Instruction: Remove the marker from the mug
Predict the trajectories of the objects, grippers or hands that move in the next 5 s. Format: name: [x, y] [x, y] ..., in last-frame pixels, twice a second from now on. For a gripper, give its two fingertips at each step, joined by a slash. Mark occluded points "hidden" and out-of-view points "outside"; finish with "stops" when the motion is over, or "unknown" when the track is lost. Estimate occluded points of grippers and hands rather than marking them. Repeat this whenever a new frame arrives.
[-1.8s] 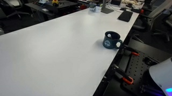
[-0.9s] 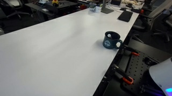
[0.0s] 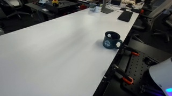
gripper: outside/[137, 3] [119, 13]/[127, 19] [113, 21]/[122, 26] [113, 22]/[122, 27] [111, 27]/[119, 32] [111, 30]/[119, 35] [110, 31]/[118, 36] [107, 30]/[116, 35] [107, 30]/[116, 35] [107, 32]/[116, 38] [106, 33]/[115, 38]

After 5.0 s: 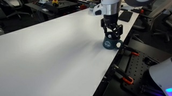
gripper: [106, 33]/[115, 38] [105, 32]/[115, 38] [105, 31]/[114, 37] [106, 32]/[112, 36] [105, 32]/[112, 36] [106, 33]/[111, 36] [107, 33]/[111, 36] [108, 34]/[113, 37] [107, 38]/[109, 40] stops

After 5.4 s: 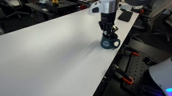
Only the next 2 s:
white marker with orange cap: [107, 38] [105, 31] [100, 28] [95, 32] [92, 43]
gripper: [105, 36]/[107, 37] [103, 30]/[105, 31] [98, 26]/[99, 27] [93, 29]/[94, 30] [91, 42]/[91, 44]

